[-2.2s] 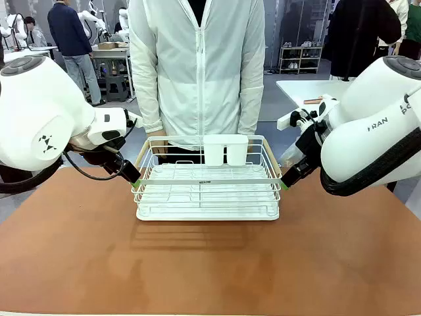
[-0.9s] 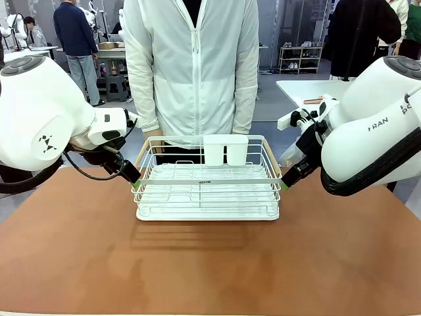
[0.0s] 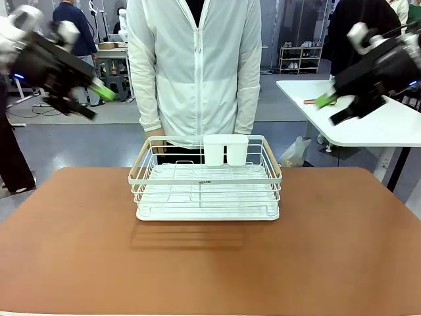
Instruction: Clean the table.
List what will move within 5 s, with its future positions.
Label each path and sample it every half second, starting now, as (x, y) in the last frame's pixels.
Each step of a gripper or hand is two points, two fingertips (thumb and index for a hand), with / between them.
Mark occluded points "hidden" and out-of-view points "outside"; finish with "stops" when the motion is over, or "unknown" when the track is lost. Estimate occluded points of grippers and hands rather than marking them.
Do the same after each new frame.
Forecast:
pink lint roller: (322, 100) (322, 100) (322, 100) (322, 100) (322, 100) (322, 100) (322, 100) (322, 100) (328, 85) (264, 88) (193, 96)
hand on the left: (165, 151)/(162, 157) (165, 151)/(162, 157) (165, 151)/(162, 157) (163, 151)/(160, 158) (166, 150)/(163, 157) (195, 145)/(191, 152) (224, 139)/(219, 147) (262, 133)/(257, 141) (263, 132)/(257, 140) (239, 107)/(239, 117) (197, 91)/(198, 101)
hand on the right: (236, 151)/(238, 157) (237, 151)/(238, 157) (237, 151)/(239, 157) (234, 150)/(236, 157) (236, 145)/(238, 151) (264, 124)/(269, 128) (292, 104)/(300, 105) (305, 99)/(314, 100) (317, 83)/(317, 88) (266, 79)/(264, 86) (221, 87)/(220, 95)
robot's left gripper: (111, 102)/(97, 119) (6, 83)/(2, 115) outside outside stops
robot's right gripper: (331, 123)/(317, 107) (409, 123)/(405, 88) outside outside stops

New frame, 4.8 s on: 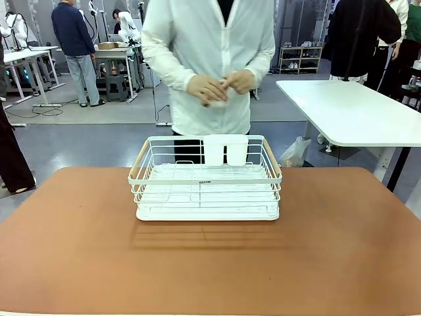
pink lint roller: (216, 94) (159, 99) (89, 116) (83, 117) (78, 116) (73, 116) (68, 115) (68, 115) (65, 116) (63, 115) (62, 114)
hand on the left: (222, 88)/(226, 99) (158, 96)/(157, 104) (87, 109)/(78, 121) (81, 111)/(71, 121) (76, 110)/(66, 120) (70, 109)/(61, 120) (66, 109)/(56, 119) (65, 109)/(55, 120) (62, 110)/(52, 120) (61, 108)/(51, 119) (59, 107)/(50, 118)
hand on the right: (225, 79)/(223, 87) (214, 100)/(215, 108) (283, 137)/(283, 144) (270, 149)/(273, 157) (267, 149)/(269, 158) (265, 150)/(265, 159) (262, 151)/(260, 160) (258, 153)/(254, 162) stops
robot's left gripper: outside outside outside outside outside (2, 83)/outside (32, 91)/(13, 122) (44, 95)/(26, 125) (49, 93)/(33, 124) (53, 101)/(43, 120) (50, 106)/(48, 111)

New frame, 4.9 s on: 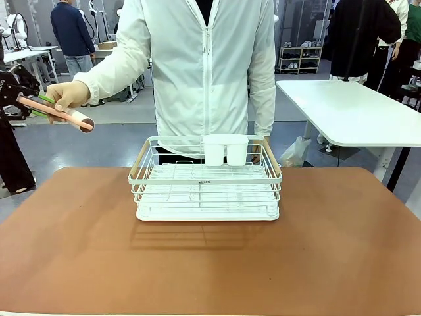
white wire dish rack: (205, 179) (205, 179) (205, 179) (205, 179) (205, 179) (208, 155) (210, 132) (208, 122) (197, 113) (191, 99) (199, 99)
pink lint roller: (62, 115) (62, 113) (62, 113) (62, 113) (62, 113) (62, 113) (62, 113) (62, 113) (62, 113) (64, 114) (89, 122)
hand on the left: (59, 107)/(50, 118) (59, 105)/(51, 117) (64, 79)/(51, 89) (126, 148)/(132, 151) (139, 154)/(135, 165) (144, 131)/(139, 144) (148, 107)/(143, 123) (155, 101)/(150, 118) (147, 94)/(145, 110) (146, 88)/(145, 99) (157, 87)/(153, 100)
hand on the right: (257, 153)/(253, 163) (257, 153)/(253, 163) (257, 152)/(253, 161) (257, 153)/(253, 162) (270, 151)/(278, 165) (274, 129)/(281, 144) (278, 107)/(284, 124) (270, 104)/(274, 120) (251, 97)/(253, 112) (236, 89)/(234, 99) (244, 89)/(241, 100)
robot's left gripper: (51, 105)/(48, 112) (51, 106)/(49, 111) (52, 105)/(49, 111) (52, 105)/(49, 111) (52, 105)/(49, 111) (52, 105)/(49, 111) (52, 105)/(49, 111) (52, 105)/(49, 111) (52, 105)/(49, 111) (52, 105)/(49, 111) (83, 113)/(78, 117)

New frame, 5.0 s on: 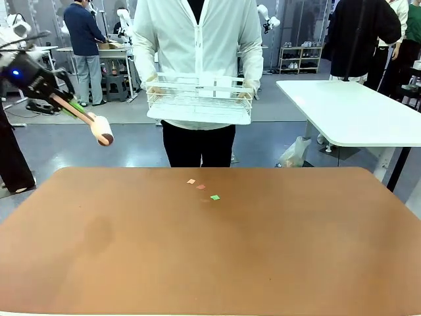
pink lint roller: (89, 122) (108, 151) (117, 163) (120, 163) (133, 169) (148, 176) (163, 180) (188, 180) (208, 181) (219, 181) (214, 174)
peach paper scrap: (191, 181) (191, 181) (191, 181) (191, 181) (191, 181) (191, 181) (191, 181) hidden (230, 178) hidden hidden
red paper scrap: (201, 187) (201, 187) (201, 187) (201, 187) (201, 187) (201, 187) (201, 187) (203, 185) (217, 178) hidden hidden
green paper scrap: (215, 197) (215, 197) (215, 197) (215, 197) (215, 197) (215, 197) (215, 197) (215, 197) hidden hidden (221, 181)
hand on the right: (244, 89)/(241, 100) (251, 88)/(247, 100) (253, 88)/(250, 101) (253, 89)/(249, 101) (251, 89)/(248, 102) (250, 90)/(247, 103) stops
robot's left gripper: (83, 113)/(78, 117) (109, 151)/(104, 154) (110, 150)/(105, 153) (113, 151)/(108, 154) (129, 159)/(124, 161) (144, 166)/(139, 169) (156, 170)/(152, 173) (182, 171)/(177, 174) (203, 173)/(199, 176) (214, 173)/(210, 176) (217, 171)/(213, 175)

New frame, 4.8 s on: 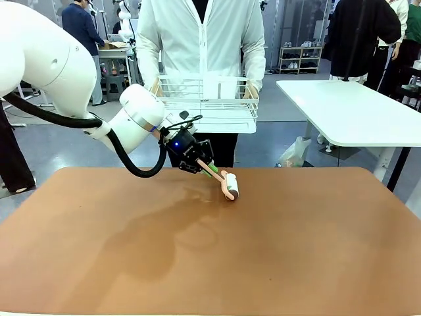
white wire dish rack: (203, 105) (202, 106) (200, 107) (197, 106) (198, 106) (198, 106) (196, 108) (197, 125) (200, 151) (203, 176) (204, 182)
pink lint roller: (222, 181) (202, 163) (182, 145) (91, 129) (58, 127) (52, 128) stops
green paper scrap: (230, 188) (209, 171) (189, 154) (96, 142) (61, 141) (55, 142) stops
hand on the left: (159, 90)/(157, 104) (157, 90)/(155, 104) (155, 90)/(153, 104) (151, 90)/(149, 104) (152, 89)/(149, 104) (153, 89)/(150, 104) (151, 92)/(148, 106) (148, 105)/(143, 119) (146, 123)/(137, 139) (144, 142)/(131, 159) (156, 151)/(151, 162)
hand on the right: (248, 91)/(247, 105) (247, 91)/(245, 105) (245, 91)/(244, 105) (243, 91)/(242, 105) (244, 91)/(243, 105) (245, 91)/(243, 105) (244, 93)/(244, 107) (249, 106)/(252, 122) (258, 125)/(265, 144) (268, 145)/(278, 165) (264, 153)/(261, 165)
robot's left gripper: (216, 173)/(212, 176) (217, 154)/(213, 158) (181, 130)/(176, 134) (86, 118)/(80, 119) (48, 117)/(40, 118) stops

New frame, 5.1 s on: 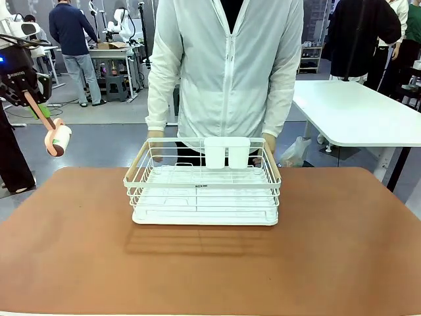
pink lint roller: (52, 128) (52, 128) (52, 128) (52, 128) (54, 129) (67, 133) (82, 144) (87, 153) (88, 167) (89, 175) (83, 177)
peach paper scrap: hidden hidden hidden hidden hidden hidden (70, 164) (72, 171) (76, 183) (78, 190) (70, 189)
green paper scrap: (55, 142) (55, 142) (55, 142) (55, 142) (59, 142) (76, 144) (95, 151) (99, 160) (100, 172) (101, 180) (95, 181)
hand on the left: (160, 153)/(159, 161) (174, 150)/(170, 157) (173, 150)/(170, 158) (173, 151)/(169, 158) (169, 153)/(167, 160) (168, 154)/(166, 163) (168, 155)/(165, 163) stops
hand on the right: (262, 154)/(255, 163) (270, 152)/(270, 161) (261, 153)/(261, 162) (253, 153)/(252, 162) (250, 154)/(248, 162) (248, 154)/(246, 163) (246, 154)/(244, 163) stops
robot's left gripper: (47, 116)/(40, 118) (47, 116)/(40, 118) (47, 116)/(40, 118) (47, 116)/(40, 118) (47, 117)/(40, 118) (61, 119)/(55, 122) (80, 133)/(77, 137) (84, 141)/(81, 145) (84, 158)/(81, 163) (85, 164)/(82, 169) (81, 160)/(76, 168)

